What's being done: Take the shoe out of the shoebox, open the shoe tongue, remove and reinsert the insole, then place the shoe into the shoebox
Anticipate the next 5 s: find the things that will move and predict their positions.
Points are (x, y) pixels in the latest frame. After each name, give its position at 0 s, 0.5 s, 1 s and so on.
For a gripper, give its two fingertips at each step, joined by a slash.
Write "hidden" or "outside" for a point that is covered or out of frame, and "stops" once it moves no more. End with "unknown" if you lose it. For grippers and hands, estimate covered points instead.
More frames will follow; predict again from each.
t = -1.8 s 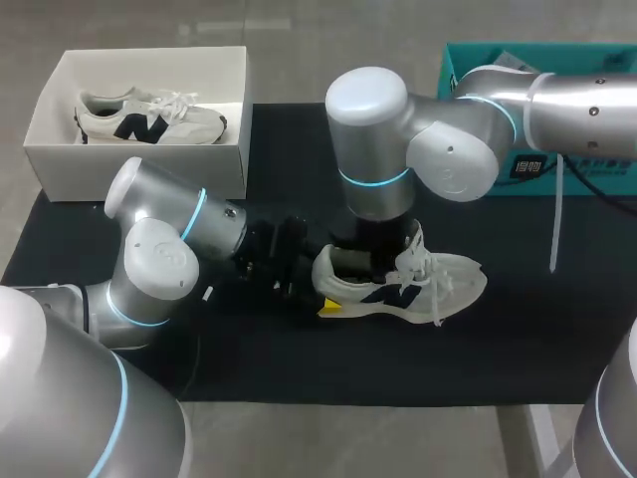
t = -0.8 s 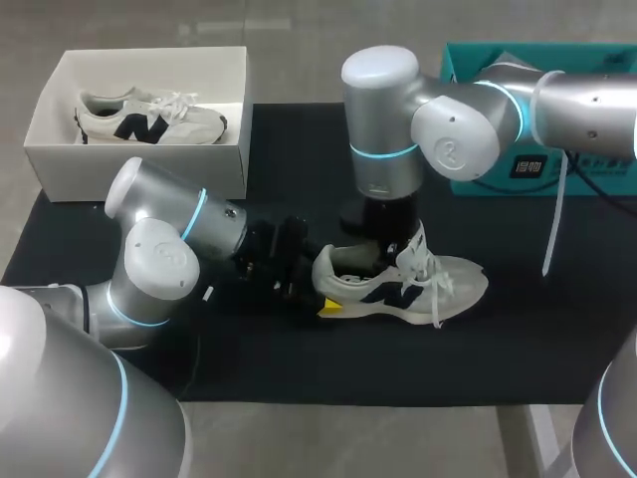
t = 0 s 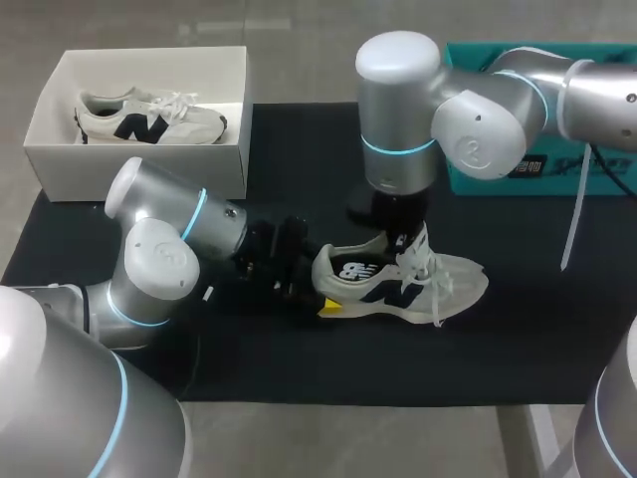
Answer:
black insole: (397, 281) (402, 271) (391, 260) (380, 242) (370, 222) (368, 217) (370, 218) (370, 218) (368, 193) (369, 168) (379, 157)
robot's right gripper: (404, 270)/(405, 270) (418, 267)/(418, 266) (402, 255)/(402, 255) (388, 231)/(388, 231) (379, 215)/(379, 215) (379, 212)/(380, 211) (381, 212)/(381, 212) (381, 212)/(381, 212) (382, 209)/(382, 209) (378, 161)/(378, 161) (392, 144)/(392, 144)

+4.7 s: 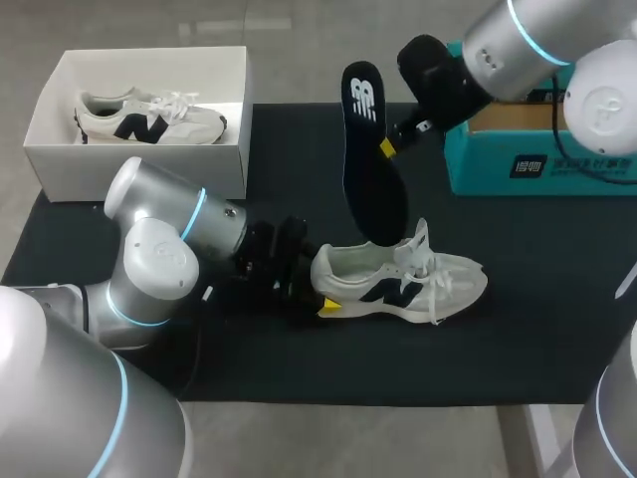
black insole: (373, 158) (383, 157) (391, 162) (392, 168) (393, 191) (397, 221) (398, 231) (400, 237) (401, 242) stops
robot's right gripper: (384, 154)/(384, 154) (395, 145)/(395, 144) (409, 163)/(409, 163) (410, 163)/(410, 163) (410, 188)/(411, 188) (418, 216)/(418, 216) (419, 240)/(419, 239) stops

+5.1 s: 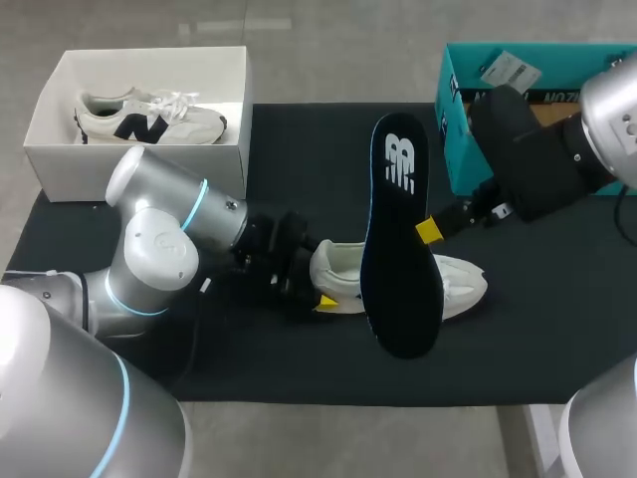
robot's left gripper: (340, 267)/(336, 304) (340, 268)/(335, 307) (333, 266)/(329, 306) (324, 254)/(327, 294) (321, 250)/(329, 292) (322, 250)/(329, 291) (322, 249)/(326, 291) (322, 234)/(325, 278) stops

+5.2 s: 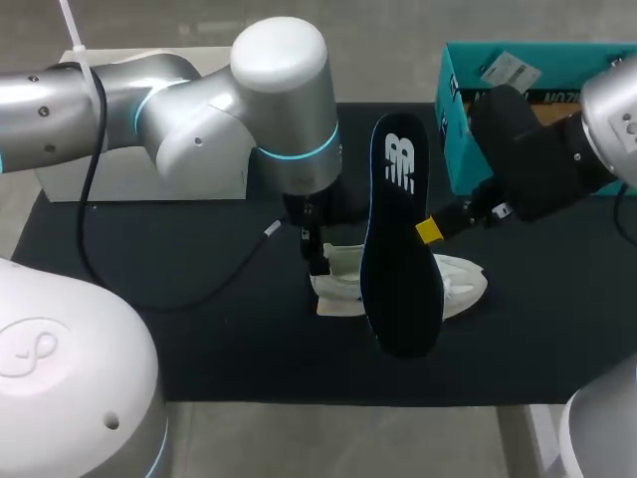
white sneaker: (397, 284) (397, 284) (397, 284) (397, 284) (396, 283) (396, 279) (398, 258) (397, 241) (390, 227) (380, 223) (379, 220)
robot's left gripper: (322, 229)/(324, 274) (345, 210)/(344, 255) (381, 209)/(377, 251) (392, 230)/(393, 256) (389, 252)/(389, 254) (386, 254)/(386, 255) (393, 245)/(393, 246) (393, 218)/(392, 218) (393, 207)/(392, 207) (383, 205)/(382, 205) (386, 199)/(385, 199)

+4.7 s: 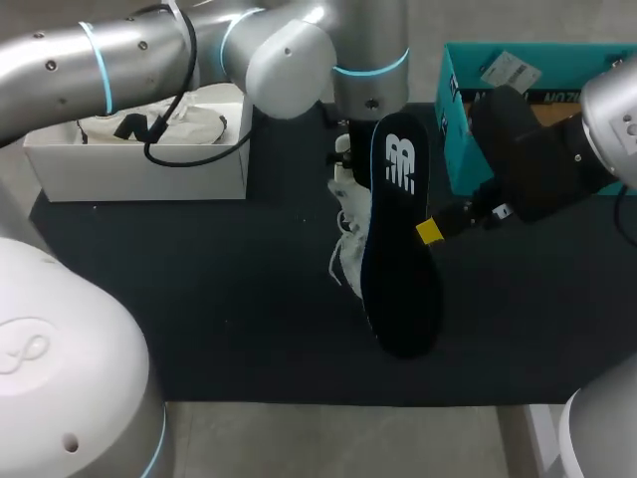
white sneaker: (376, 222) (381, 219) (380, 223) (377, 229) (371, 230) (366, 236) (363, 241) stops
black insole: (401, 242) (401, 242) (401, 242) (401, 242) (401, 242) (401, 242) (401, 242) (401, 242) (401, 242) (401, 242) (425, 213)
robot's left gripper: (382, 201)/(381, 201) (388, 201)/(387, 201) (390, 206)/(388, 206) (387, 209)/(385, 209) (378, 210)/(377, 209) (372, 217)/(371, 217) (379, 224)/(377, 223) (411, 208)/(375, 202) (431, 164)/(380, 168) (431, 148)/(382, 155) (444, 124)/(396, 140)

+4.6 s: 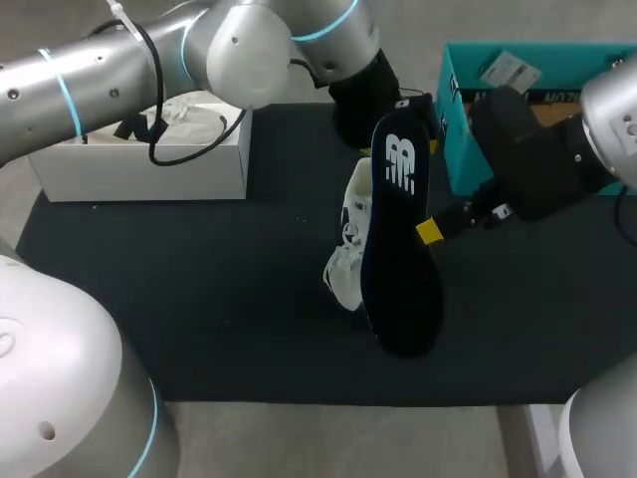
black insole: (401, 242) (430, 206) (455, 176) (464, 171) (472, 159) (475, 144) (458, 134) (440, 123) (429, 116) (428, 112) (421, 108)
robot's left gripper: (431, 149)/(382, 156) (449, 113)/(401, 133) (428, 79)/(391, 116) (418, 61)/(393, 102) (416, 73)/(403, 115) (420, 95)/(405, 133) (432, 104)/(421, 143) (429, 117)/(424, 135) (428, 123)/(423, 133) (426, 125)/(425, 126) (425, 119)/(424, 121)
robot's right gripper: (423, 239)/(423, 239) (429, 220)/(429, 220) (483, 171)/(483, 171) (491, 155)/(491, 155) (502, 157)/(502, 158) (501, 129)/(501, 129) (458, 104)/(458, 104) (448, 96)/(448, 96) (444, 96)/(444, 97) (443, 95)/(443, 96) (446, 78)/(452, 91)

